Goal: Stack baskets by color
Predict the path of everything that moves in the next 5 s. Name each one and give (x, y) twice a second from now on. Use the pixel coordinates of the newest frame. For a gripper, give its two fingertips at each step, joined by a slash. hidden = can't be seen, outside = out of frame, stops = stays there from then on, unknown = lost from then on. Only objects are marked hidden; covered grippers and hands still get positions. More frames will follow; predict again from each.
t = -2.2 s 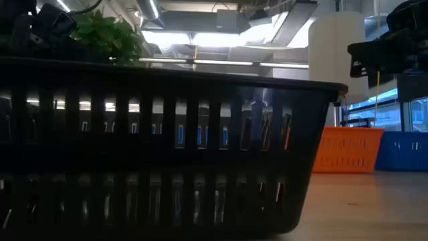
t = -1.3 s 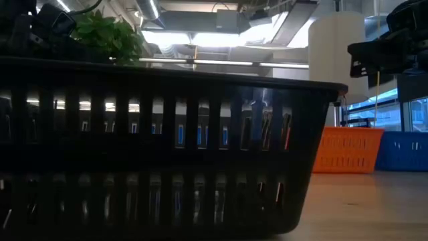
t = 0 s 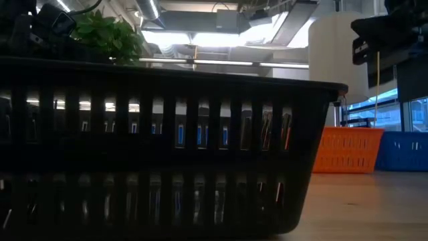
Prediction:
orange slotted basket: (334, 150) (334, 150) (334, 150) (334, 150) (334, 150) (334, 150) (336, 150) (298, 140) (260, 131) (257, 132) (256, 139)
robot's left gripper: (110, 63)/(110, 63) (110, 63)/(110, 63) (111, 62)/(111, 62) (113, 63)/(113, 63) (111, 55)/(111, 55) (119, 55)/(119, 55) stops
robot's right gripper: (352, 23)/(352, 23) (323, 36)/(323, 36) (301, 50)/(300, 52) (292, 67)/(286, 74) (296, 112)/(287, 115) (302, 140)/(292, 142) (287, 148)/(287, 148) (258, 98)/(258, 99) (261, 99)/(261, 99) (259, 117)/(259, 117) (259, 117)/(259, 117)

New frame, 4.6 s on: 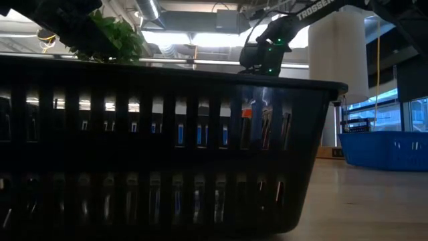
orange slotted basket: (256, 133) (256, 140) stops
orange slotted basket: hidden hidden hidden hidden hidden hidden hidden hidden hidden (175, 108) (229, 96)
robot's left gripper: (120, 55)/(120, 55) (120, 55)/(120, 55) (120, 55)/(120, 55) (120, 56)/(120, 56) (123, 63)/(123, 63) stops
robot's right gripper: (258, 116)/(258, 116) (259, 117)/(259, 117) (233, 93)/(232, 94) (185, 60)/(184, 62) (166, 85)/(167, 87) (165, 120)/(167, 121) (166, 125)/(167, 126) (166, 136)/(169, 136) (169, 136)/(169, 136) (182, 92)/(182, 92) (240, 83)/(240, 83)

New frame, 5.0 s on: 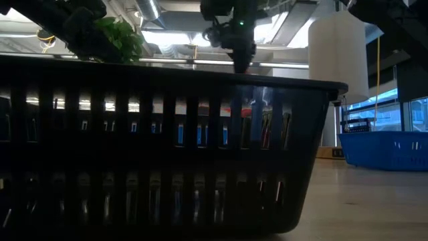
orange slotted basket: (229, 96) (235, 119) (238, 129) (238, 131) (239, 139) hidden hidden hidden hidden hidden hidden
robot's right gripper: (240, 83)/(240, 83) (256, 106)/(256, 106) (248, 111)/(249, 111) (244, 107)/(244, 106) (246, 106)/(247, 105) (276, 97)/(276, 97) (277, 134)/(277, 134) (256, 136)/(256, 136) (257, 136)/(257, 136) (246, 136)/(246, 136) (225, 124)/(225, 124)

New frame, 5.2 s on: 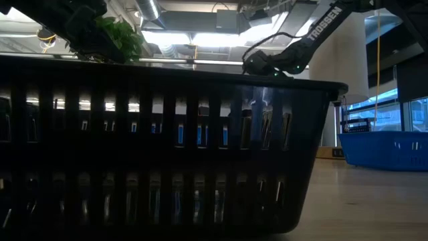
robot's left gripper: (125, 61)/(125, 61) (125, 61)/(125, 61) (125, 61)/(125, 61) (128, 36)/(128, 32) (96, 6)/outside outside outside outside outside outside outside
robot's right gripper: (224, 123)/(224, 123) (242, 83)/(242, 83) (247, 73)/(247, 73) (248, 72)/(247, 74) (248, 72)/(246, 74) (248, 72)/(246, 74) (251, 50)/(249, 53) stops

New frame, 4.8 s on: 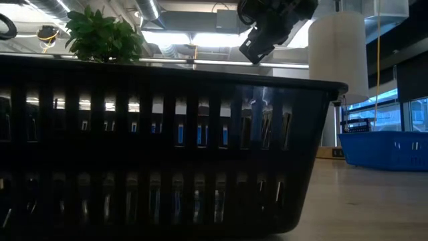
blue slotted basket: hidden hidden (45, 11) (78, 31) (131, 66) (174, 96) (173, 108) (174, 118) (179, 124) stops
robot's left gripper: outside outside (36, 24)/(36, 24) (147, 37)/(147, 37) (184, 75)/(184, 75) (198, 101)/(198, 101) (193, 109)/(193, 109) (193, 110)/(193, 110) (196, 109)/(192, 109) (196, 109)/(196, 109) (194, 95)/(194, 95)
robot's right gripper: (251, 50)/(249, 53) (252, 47)/(249, 50) (259, 19)/(256, 22) (272, 3)/(269, 7) (275, 3)/(273, 7) stops

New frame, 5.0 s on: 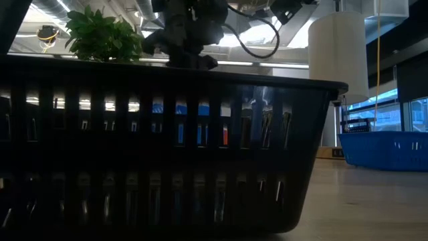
blue slotted basket: (179, 127) (178, 129) (177, 133) (178, 143) stops
blue slotted basket: (391, 151) (391, 151) (391, 151) (391, 151) (391, 151) (391, 151) (391, 151) (391, 151) (391, 151) (391, 151) (379, 149)
robot's left gripper: (194, 95)/(194, 95) (185, 106)/(184, 106) (193, 112)/(191, 111) (198, 101)/(195, 102) (194, 57)/(192, 55) (175, 15)/(175, 13) (169, 3)/(168, 0) (165, 6)/(163, 3) (164, 6)/(163, 4) (164, 6)/(163, 4) (160, 9)/(159, 6)
robot's right gripper: (275, 3)/(273, 6) (275, 3)/(273, 6) (275, 4)/(273, 7) (280, 1)/(278, 4) (334, 4)/(331, 8) (348, 48)/(347, 51) (353, 75)/(353, 76) (350, 95)/(345, 99) (361, 131)/(351, 134) (354, 136)/(344, 138) (338, 152)/(335, 152)

